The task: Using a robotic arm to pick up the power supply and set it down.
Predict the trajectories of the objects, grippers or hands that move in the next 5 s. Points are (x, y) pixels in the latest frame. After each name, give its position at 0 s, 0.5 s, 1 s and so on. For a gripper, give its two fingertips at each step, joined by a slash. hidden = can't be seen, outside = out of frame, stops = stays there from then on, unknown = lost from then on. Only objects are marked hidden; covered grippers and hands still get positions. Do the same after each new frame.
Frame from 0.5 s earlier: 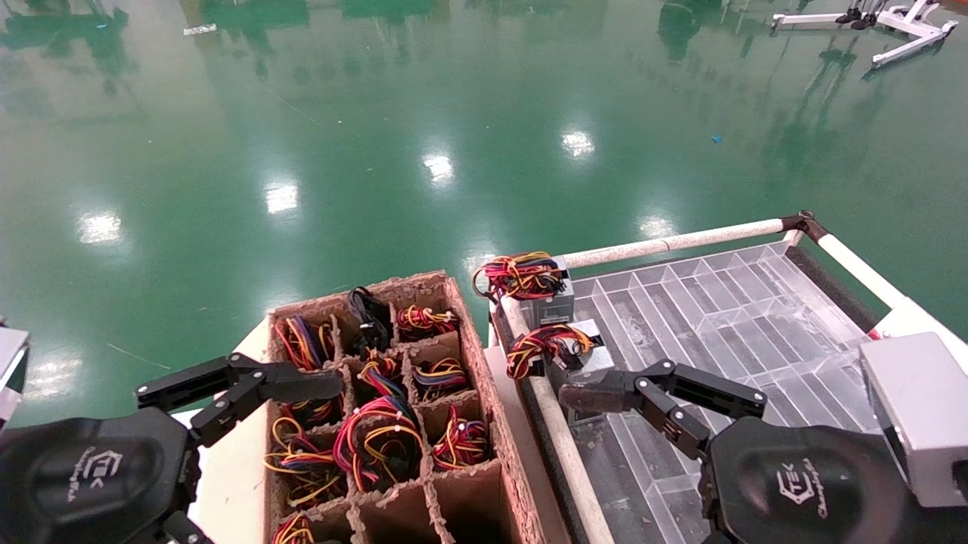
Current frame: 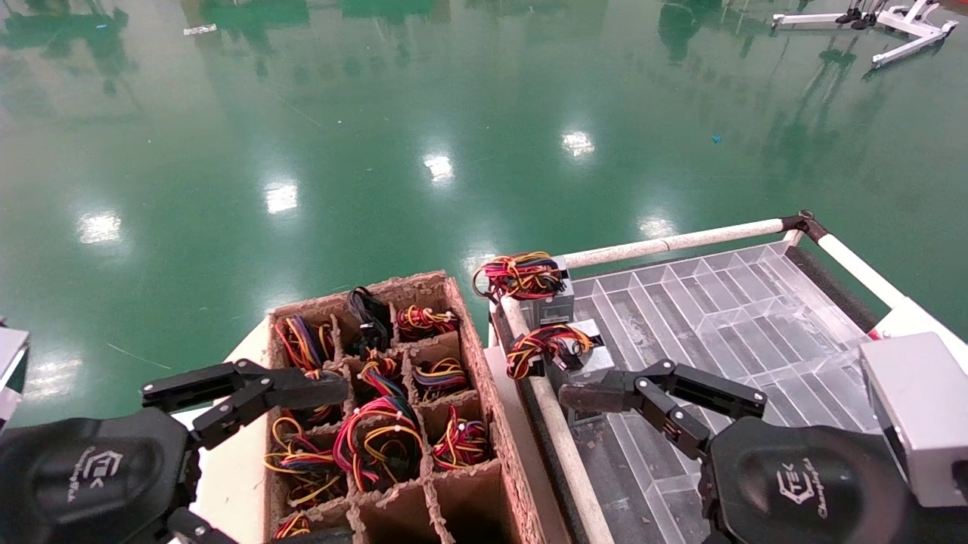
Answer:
gray power supply with colorful cables: (460, 449) (460, 449) (460, 449) (460, 449) (460, 449) (460, 449) (459, 446) (457, 429) (457, 364) (540, 350) (623, 337)
robot's left gripper: (342, 536)/(343, 385) (358, 505)/(356, 403) (367, 467)/(367, 431) (369, 453)/(368, 444) (369, 454)/(368, 443) (367, 473)/(366, 426) (354, 514)/(353, 397) (339, 541)/(341, 383) stops
robot's right gripper: outside/(571, 432) outside/(571, 431) (528, 507)/(540, 403) (474, 487)/(487, 403) (470, 477)/(480, 408) (459, 463)/(465, 420) (457, 439)/(460, 424) (457, 396)/(458, 390) (471, 286)/(473, 281) (556, 194)/(559, 187) (648, 242)/(650, 236)

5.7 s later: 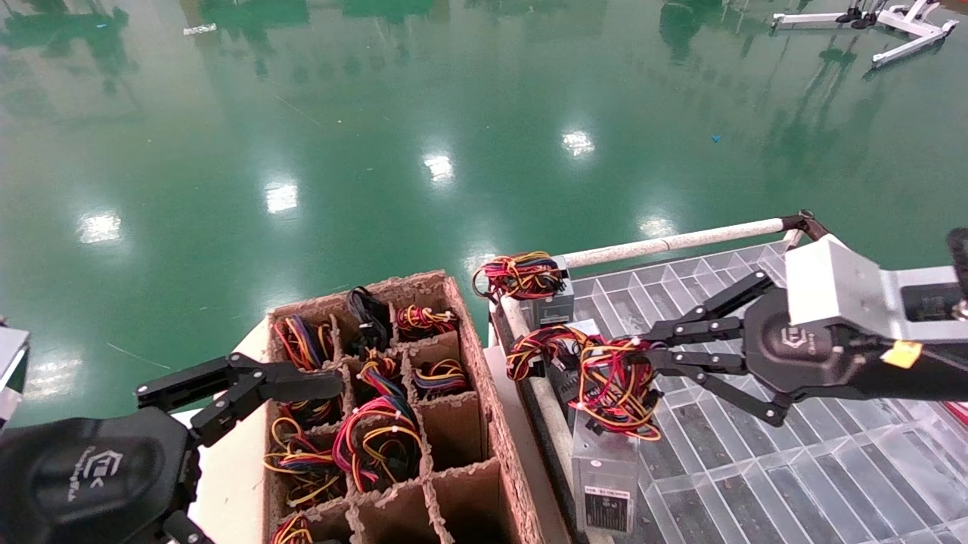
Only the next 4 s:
robot's right gripper: (631, 353)/(632, 347) (606, 365)/(606, 359) (588, 372)/(588, 366) (602, 376)/(602, 371) (628, 379)/(628, 374) (640, 377)/(641, 369) (639, 369)/(642, 342) (640, 373)/(647, 316) (623, 392)/(634, 316)

